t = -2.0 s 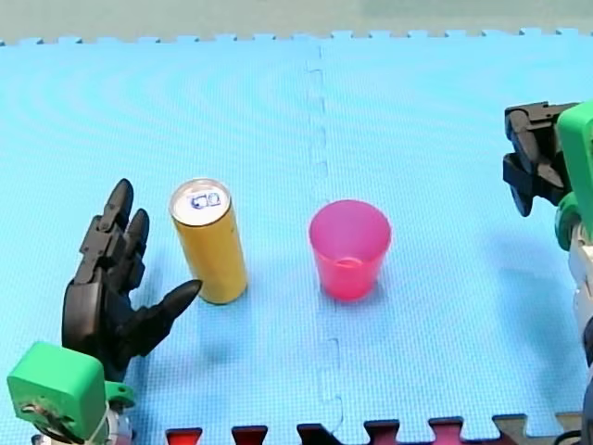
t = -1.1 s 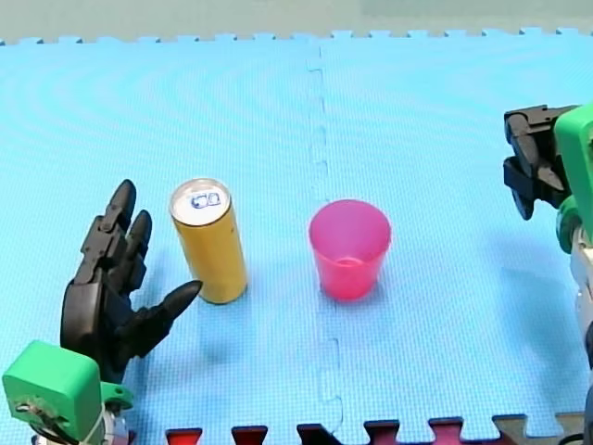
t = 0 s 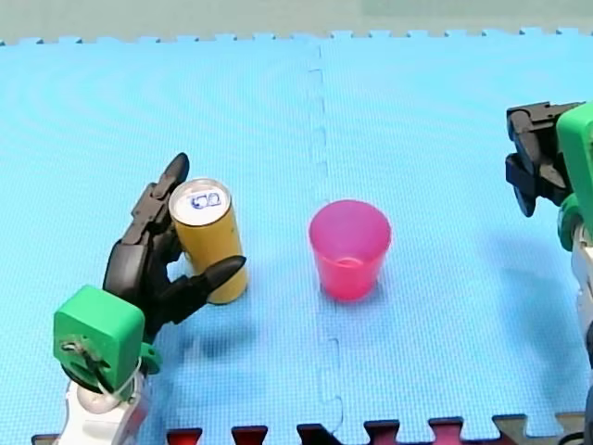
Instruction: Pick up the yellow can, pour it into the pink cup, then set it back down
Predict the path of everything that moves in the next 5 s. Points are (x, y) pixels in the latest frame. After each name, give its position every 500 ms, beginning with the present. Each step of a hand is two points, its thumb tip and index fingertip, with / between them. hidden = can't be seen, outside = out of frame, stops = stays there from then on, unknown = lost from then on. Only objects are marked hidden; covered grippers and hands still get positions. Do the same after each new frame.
left robot hand: (244, 260)/(183, 155) (246, 249)/(184, 149) (246, 252)/(186, 152) (247, 257)/(186, 159) (247, 263)/(187, 169) (245, 264)/(185, 176) (242, 249)/(171, 170) (246, 247)/(180, 166) (252, 249)/(192, 167) (251, 246)/(195, 175) (236, 233)/(185, 186)
right robot hand: (529, 215)/(534, 172) (530, 213)/(536, 171) (533, 213)/(538, 171) (536, 214)/(540, 172) (542, 215)/(546, 173) (547, 215)/(552, 173) (546, 217)/(551, 176) (542, 218)/(547, 178) (542, 222)/(547, 182) (543, 228)/(548, 189) (543, 232)/(548, 192)

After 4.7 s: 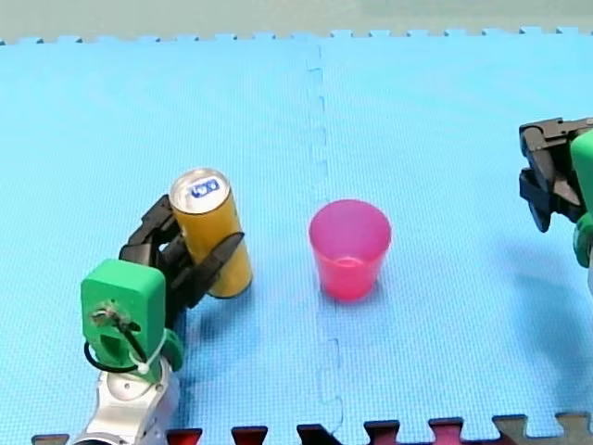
yellow can: (211, 233) (200, 231) (191, 224) (191, 203) (200, 190) (221, 174) (243, 152) (251, 152) (249, 150) (253, 144) (271, 135)
left robot hand: (242, 235)/(192, 186) (233, 232)/(180, 186) (225, 226)/(172, 178) (227, 214)/(180, 154) (238, 207)/(194, 139) (258, 192)/(216, 120) (281, 175)/(242, 95) (288, 182)/(257, 97) (280, 185)/(256, 95) (279, 184)/(264, 90) (294, 176)/(289, 78)
right robot hand: (544, 231)/(549, 191) (543, 233)/(547, 193) (539, 233)/(544, 194) (530, 235)/(535, 195) (525, 238)/(530, 198) (521, 240)/(526, 201) (515, 243)/(522, 204) (512, 244)/(518, 206) (508, 244)/(513, 206) (503, 245)/(509, 208) (500, 247)/(506, 211)

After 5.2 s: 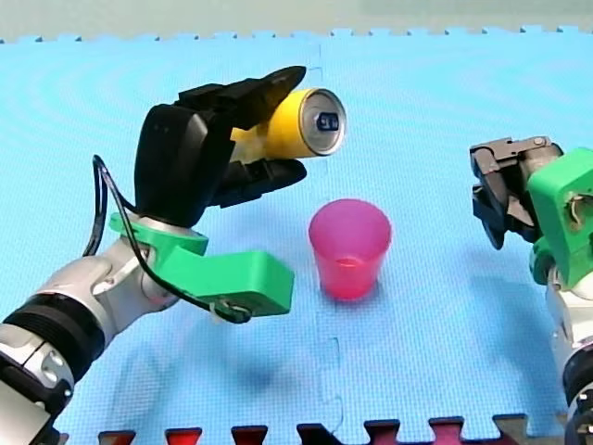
yellow can: (283, 129) (294, 143) (292, 147) (287, 146) (260, 142) (235, 141) (227, 167) (215, 186) (196, 232) (180, 234) (176, 231)
left robot hand: (305, 171)/(304, 70) (309, 185)/(322, 88) (303, 188)/(324, 94) (297, 187)/(319, 93) (280, 182)/(276, 87) (272, 171)/(231, 81) (258, 182)/(209, 109) (240, 193)/(187, 142) (223, 239)/(179, 182) (210, 244)/(164, 182) (209, 243)/(161, 176)
right robot hand: (498, 248)/(504, 211) (498, 249)/(502, 213) (497, 249)/(503, 213) (499, 248)/(505, 211) (504, 249)/(510, 212) (511, 250)/(516, 212) (518, 245)/(523, 207) (522, 243)/(527, 204) (530, 243)/(535, 203) (535, 243)/(540, 203) (540, 242)/(545, 201)

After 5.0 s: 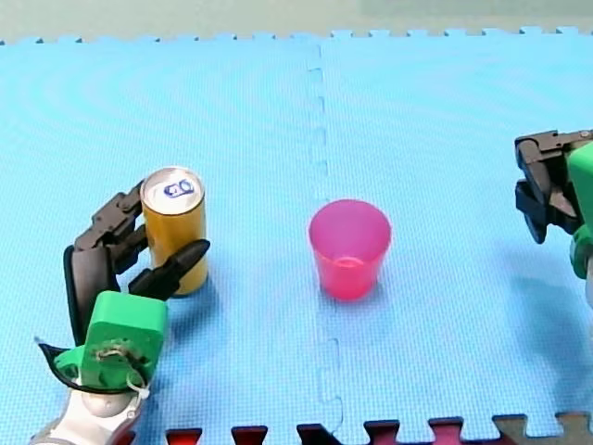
left robot hand: (208, 243)/(161, 176) (212, 241)/(165, 180) (206, 240)/(158, 187) (206, 240)/(158, 181) (219, 258)/(153, 168) (227, 265)/(151, 161) (221, 257)/(146, 159) (215, 253)/(138, 161) (207, 263)/(128, 169) (190, 274)/(107, 177) (180, 283)/(93, 184)

